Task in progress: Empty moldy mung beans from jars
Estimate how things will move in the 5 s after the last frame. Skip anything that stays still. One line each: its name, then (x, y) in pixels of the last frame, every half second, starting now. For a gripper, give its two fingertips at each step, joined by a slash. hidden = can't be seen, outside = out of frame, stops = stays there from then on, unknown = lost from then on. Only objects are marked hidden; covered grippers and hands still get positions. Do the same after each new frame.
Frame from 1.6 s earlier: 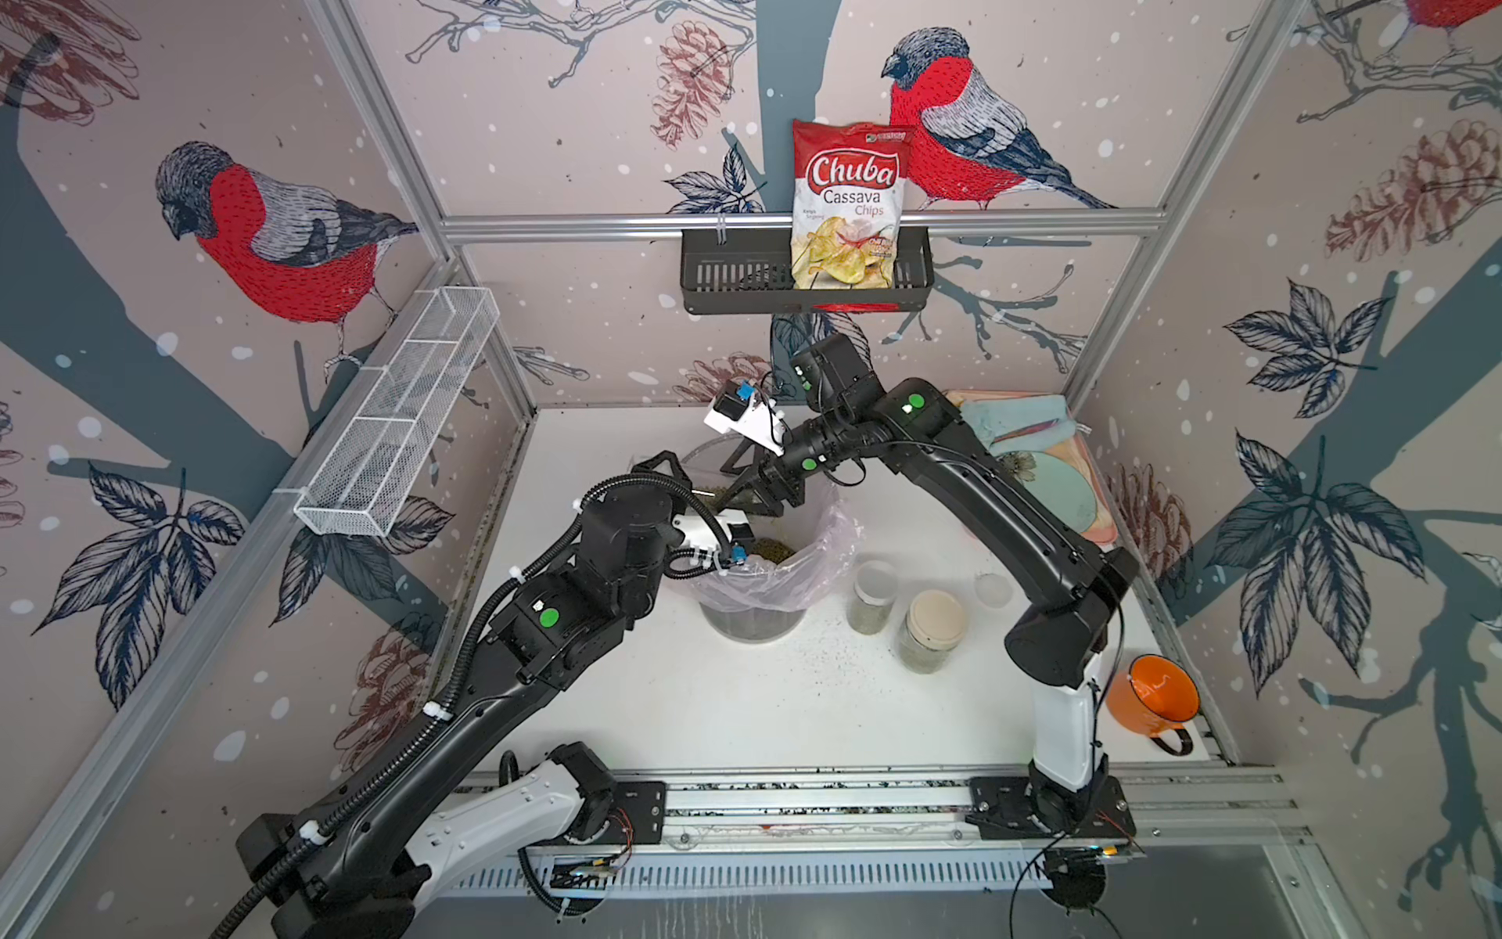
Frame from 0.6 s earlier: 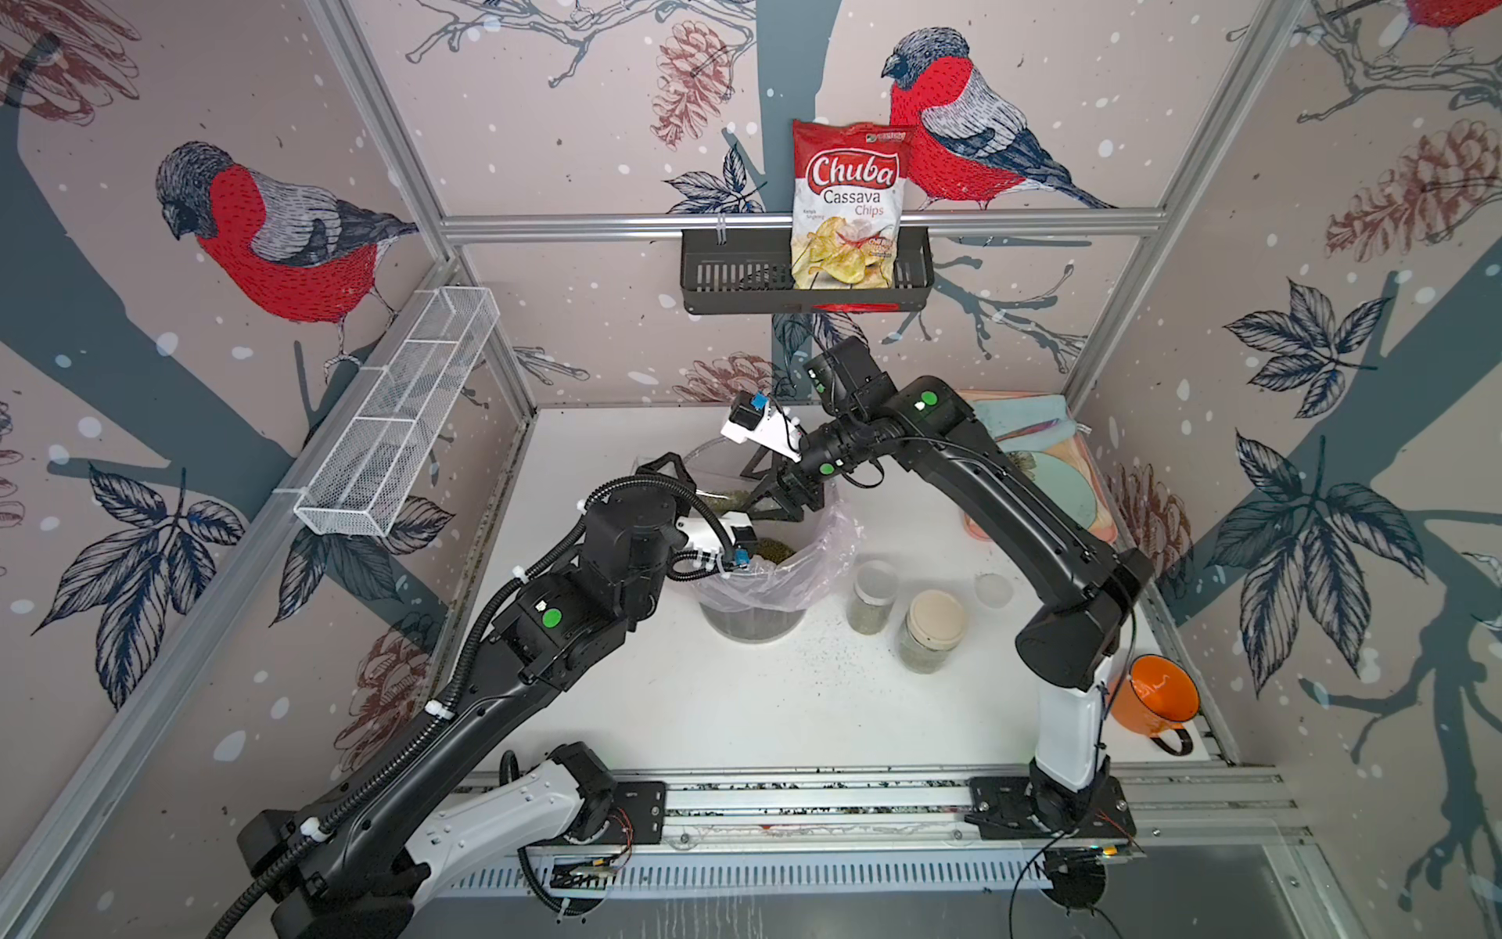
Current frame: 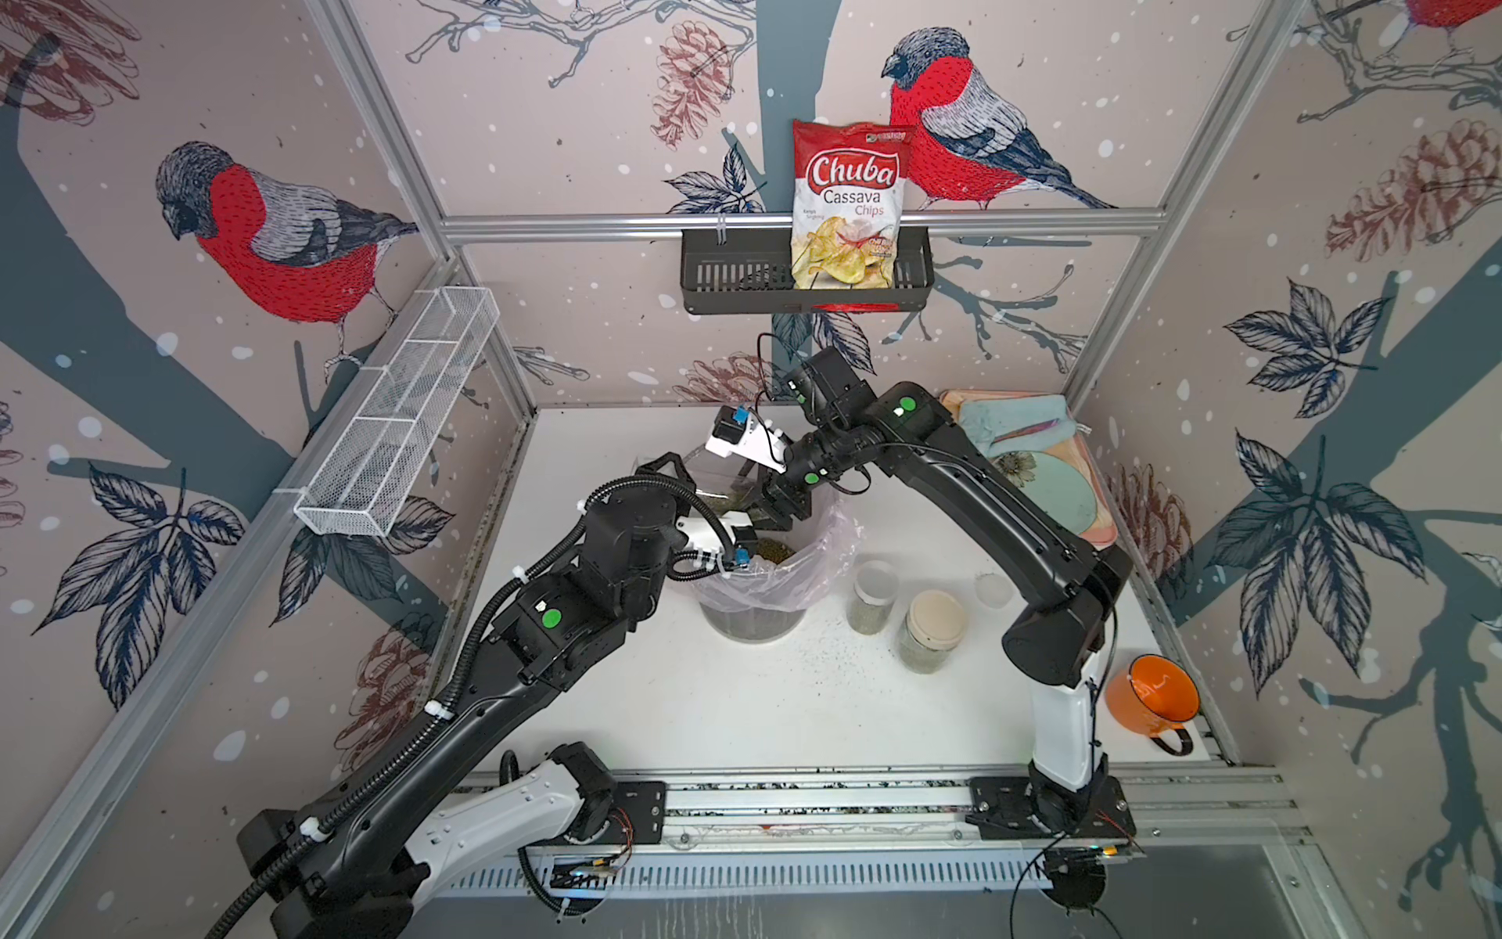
tall clear jar: (718, 484) (717, 485) (716, 486) (712, 485) (701, 479) (699, 479) (699, 475) (696, 467) (698, 454) (708, 442) (718, 432)
robot's left gripper: (677, 457)/(667, 486) (677, 457)/(667, 487) (684, 465)/(671, 494) (691, 463)/(678, 494) (697, 450)/(674, 507) (673, 425)/(659, 485) (644, 420)/(638, 480) (625, 419)/(635, 477) (588, 400)/(639, 456) (579, 405)/(653, 453) (584, 399)/(667, 441)
robot's right gripper: (729, 526)/(734, 490) (728, 525)/(734, 485) (730, 531)/(735, 494) (736, 532)/(739, 497) (729, 519)/(733, 486) (729, 519)/(733, 488) (729, 521)/(733, 489) (728, 517)/(734, 486) (719, 503)/(729, 474) (721, 495)/(737, 469) (717, 483)/(738, 459)

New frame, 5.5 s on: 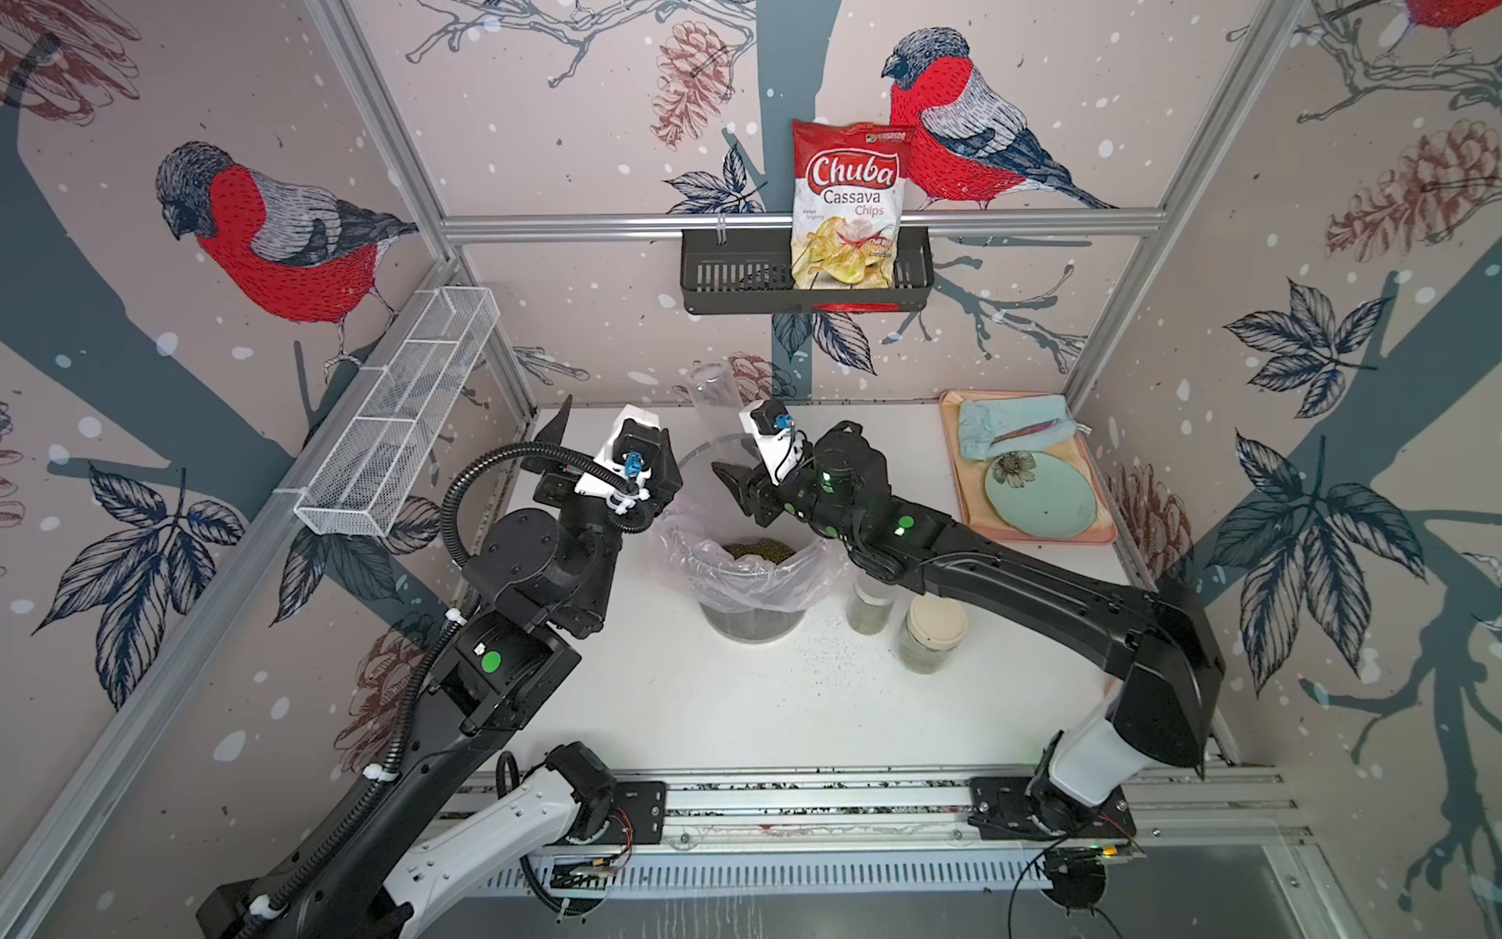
tall clear jar: (730, 420) (739, 413) (744, 408) (744, 397) (728, 390) (796, 362) (999, 403) (1050, 508) (1029, 596) (1026, 607) (1023, 618)
robot's left gripper: (574, 399)/(660, 431) (561, 400)/(651, 427) (565, 401)/(655, 428) (566, 402)/(655, 429) (550, 402)/(643, 423) (559, 400)/(650, 419) (581, 390)/(668, 406) (568, 389)/(646, 376) (579, 409)/(650, 392) stops
robot's right gripper: (714, 467)/(740, 445) (723, 461)/(751, 440) (728, 459)/(755, 439) (727, 447)/(754, 428) (713, 449)/(730, 440) (783, 429)/(799, 421) (982, 432)/(1011, 441) (1024, 521)/(1055, 539) (1015, 599)/(1045, 620) (993, 624)/(1023, 645) (993, 639)/(1023, 662)

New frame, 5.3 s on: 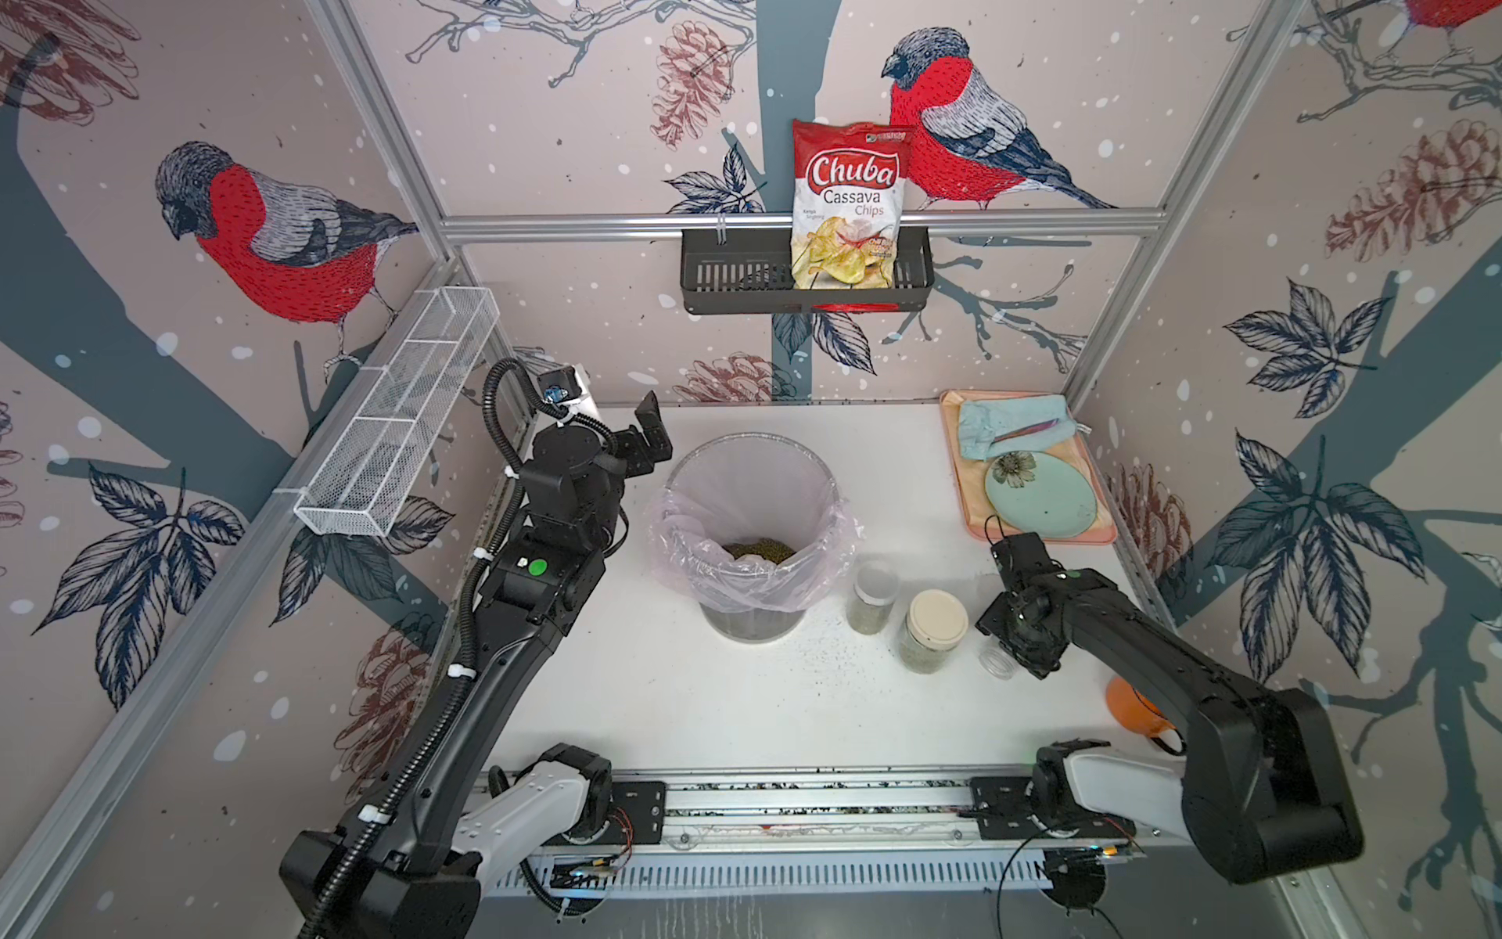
robot's left gripper: (578, 413)/(649, 397) (579, 413)/(650, 398) (573, 414)/(644, 397) (551, 410)/(623, 388) (550, 390)/(626, 373) (553, 399)/(628, 382) (556, 402)/(630, 386) (552, 407)/(626, 389) (556, 410)/(629, 393) (546, 416)/(620, 397) (547, 421)/(620, 402)
robot's right gripper: (993, 632)/(1029, 662) (1007, 604)/(1045, 637) (1018, 506)/(1061, 535) (955, 436)/(1002, 445) (935, 440)/(983, 442) (914, 458)/(964, 456) (918, 483)/(968, 480) (917, 494)/(966, 491) (899, 520)/(948, 512) (874, 566)/(920, 551) (860, 581)/(910, 563)

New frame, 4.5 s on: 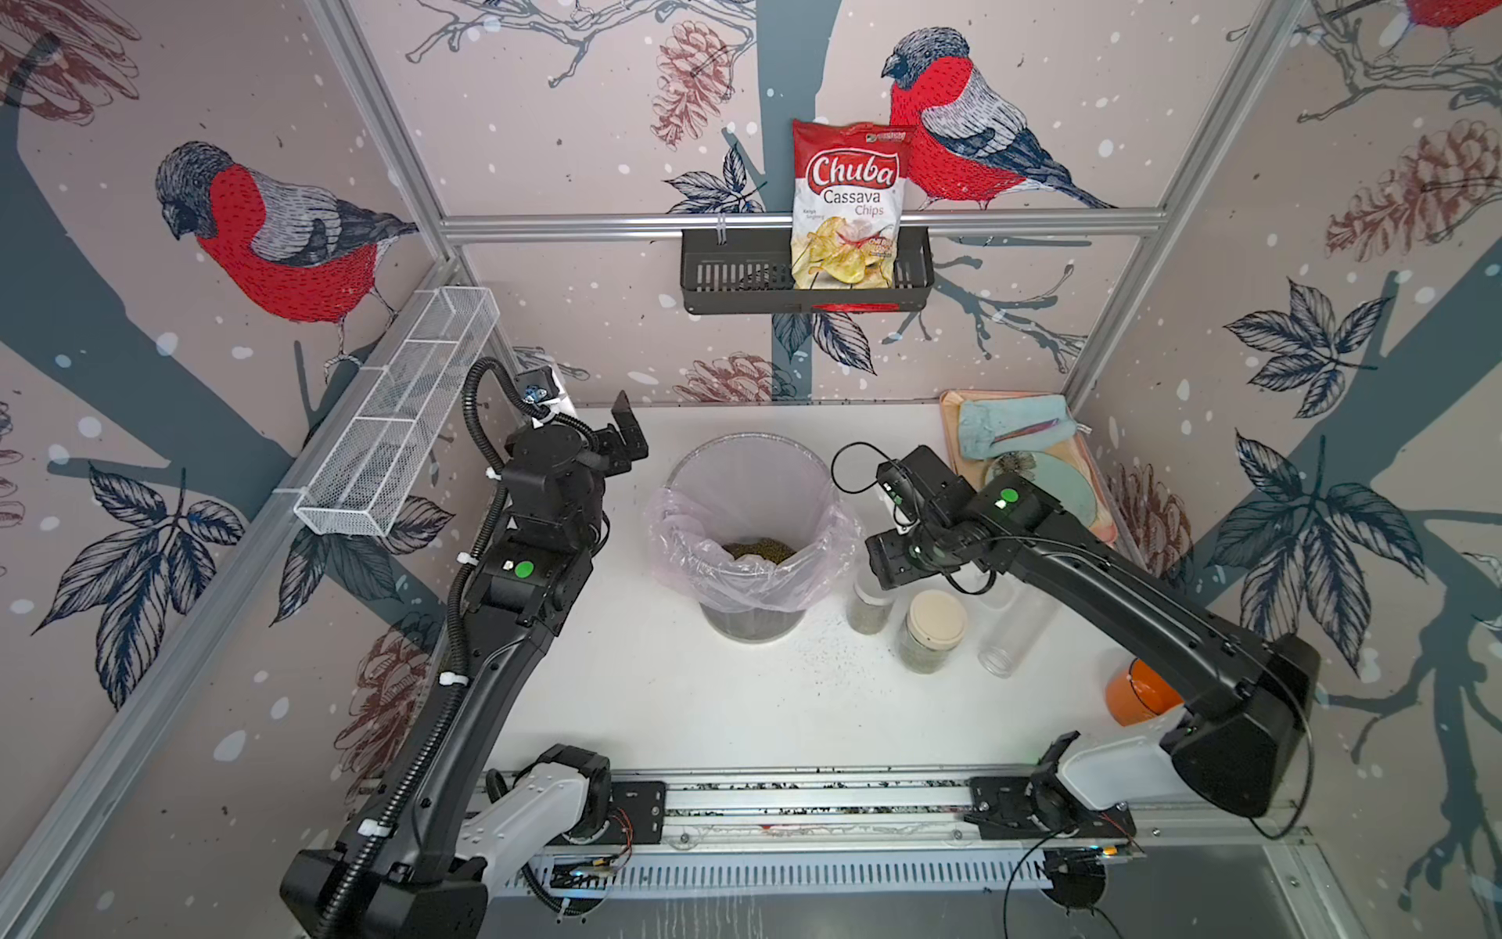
small open jar with mung beans: (871, 596) (871, 596) (871, 596) (871, 596) (871, 596) (871, 596) (873, 595) (880, 589) (897, 559) (916, 510) (929, 462)
robot's left gripper: (546, 416)/(620, 397) (547, 421)/(620, 402) (542, 424)/(615, 403) (540, 424)/(613, 404) (538, 424)/(611, 403) (536, 425)/(608, 404) (535, 426)/(608, 404) (533, 427)/(605, 404) (532, 423)/(605, 401) (542, 416)/(614, 397) (569, 391)/(643, 386)
robot's right gripper: (874, 566)/(920, 551) (860, 581)/(910, 563) (855, 579)/(905, 563) (854, 588)/(903, 572) (850, 590)/(896, 574) (853, 600)/(898, 583) (856, 599)/(894, 586) (864, 594)/(900, 583) (887, 558)/(925, 552) (903, 513)/(942, 512) (921, 460)/(960, 462)

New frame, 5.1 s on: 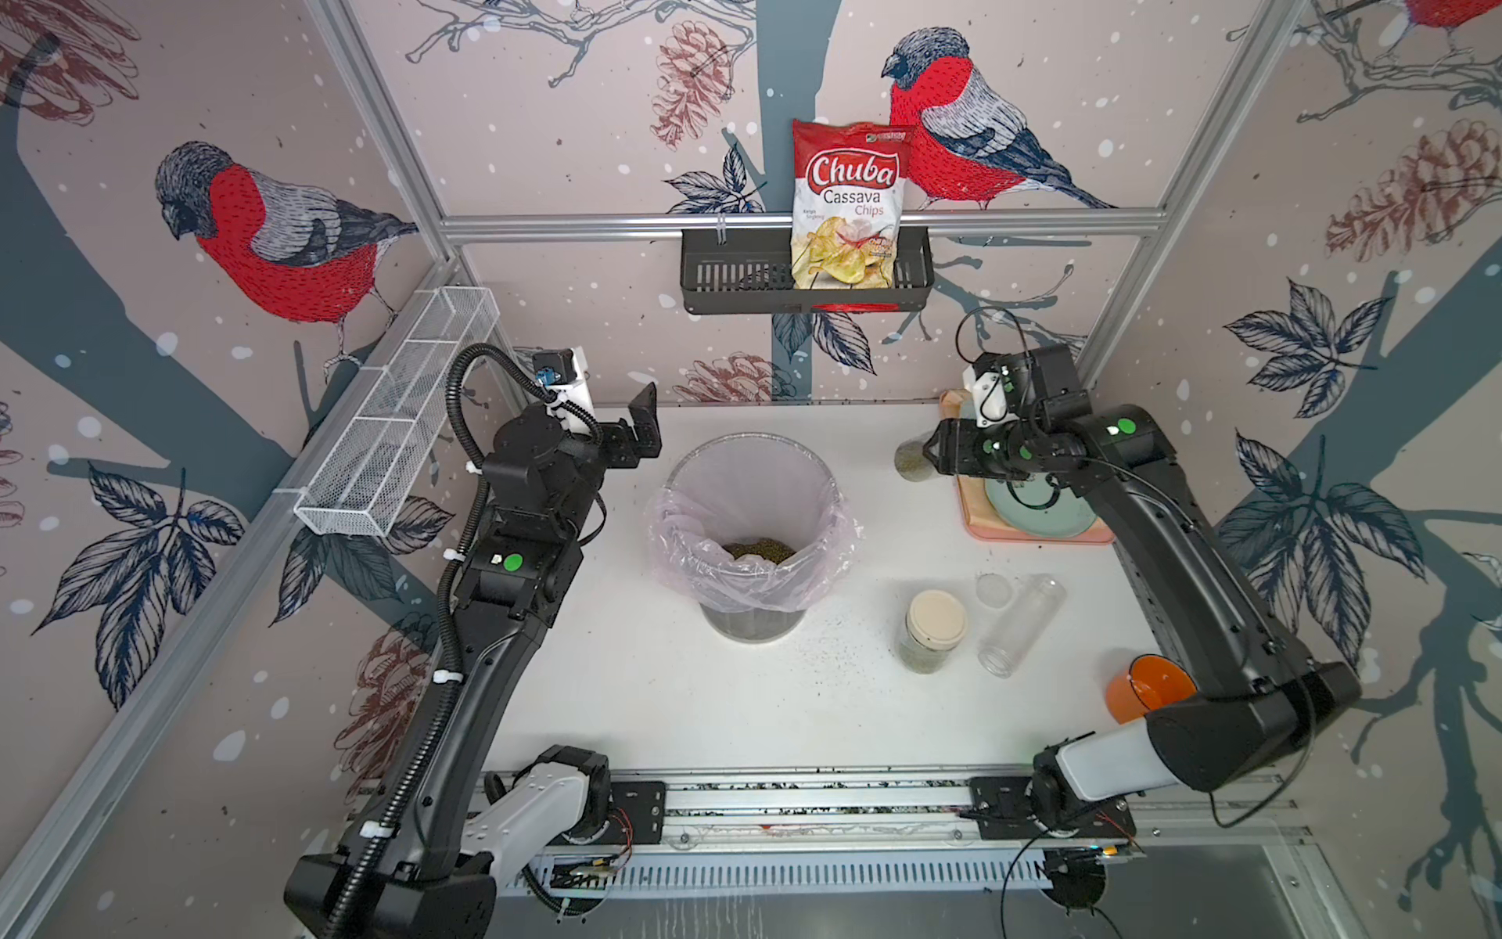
small open jar with mung beans: (932, 453) (920, 434) (864, 425) (808, 417) (769, 428) (755, 442) (744, 456) stops
robot's left gripper: (574, 389)/(648, 387) (604, 382)/(678, 391) (636, 392)/(704, 429) (677, 405)/(730, 466) (696, 412)/(739, 482) (713, 420)/(751, 491) (716, 418)/(754, 487) (714, 419)/(752, 484) (723, 430)/(748, 476) stops
robot's right gripper: (925, 451)/(964, 454) (918, 433)/(955, 437) (870, 390)/(905, 391) (815, 403)/(846, 399) (784, 425)/(814, 418) (763, 442)/(793, 431) (745, 459)/(776, 446) stops

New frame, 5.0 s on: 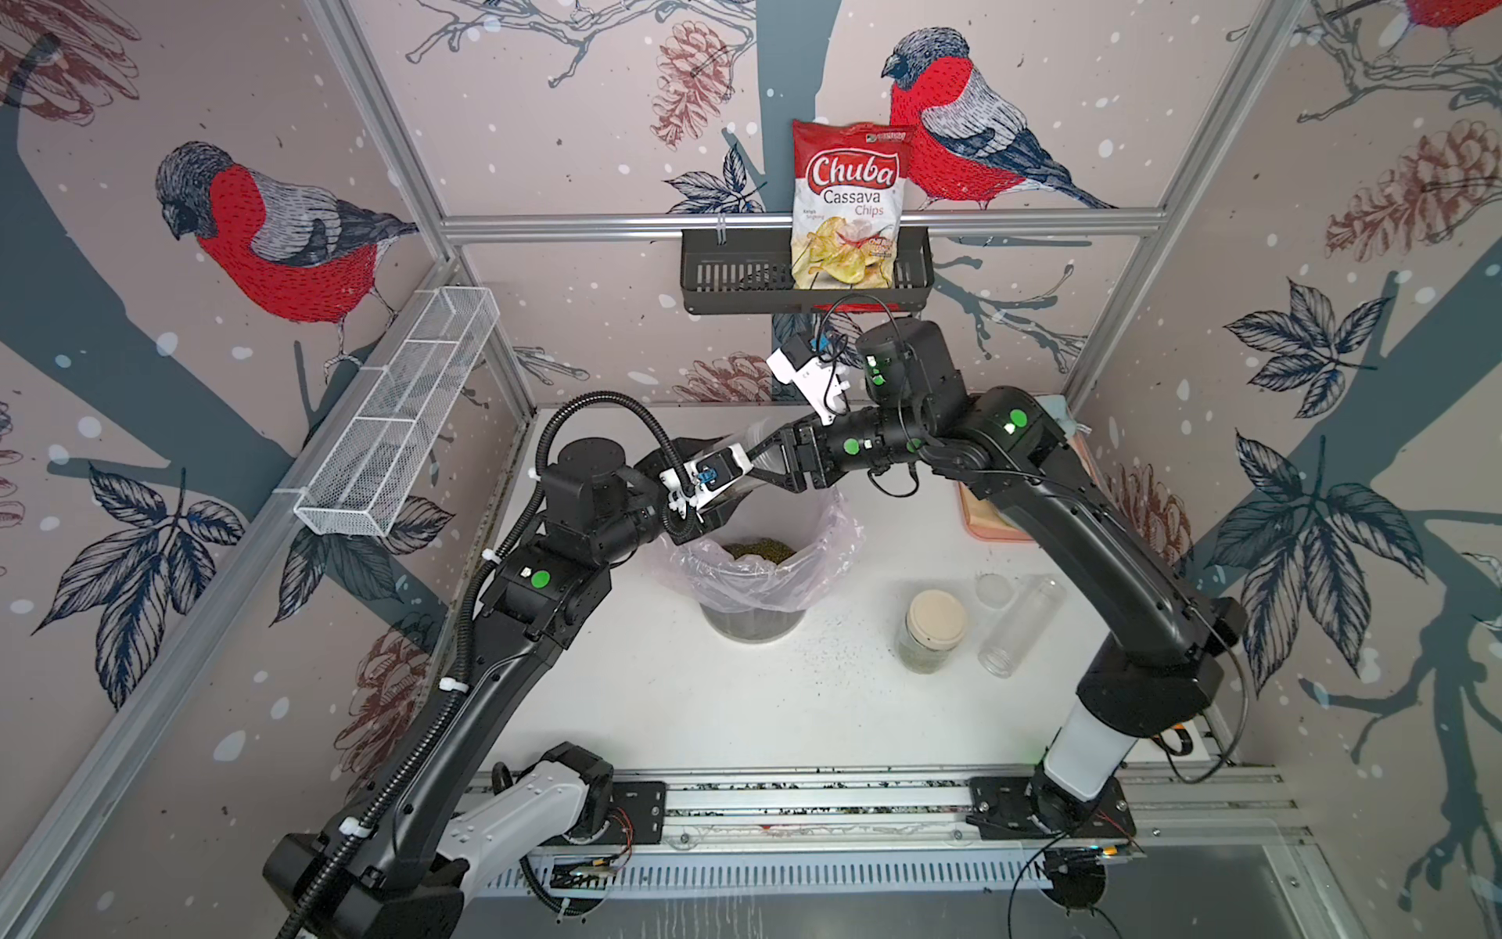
robot's right gripper: (743, 464)/(770, 450) (748, 461)/(772, 448) (750, 458)/(778, 443) (748, 457)/(785, 438) (752, 457)/(789, 437) (754, 455)/(791, 436) (757, 451)/(794, 431) (760, 449)/(792, 432) (763, 447)/(788, 434) (770, 447)/(796, 433) (776, 446)/(801, 433)

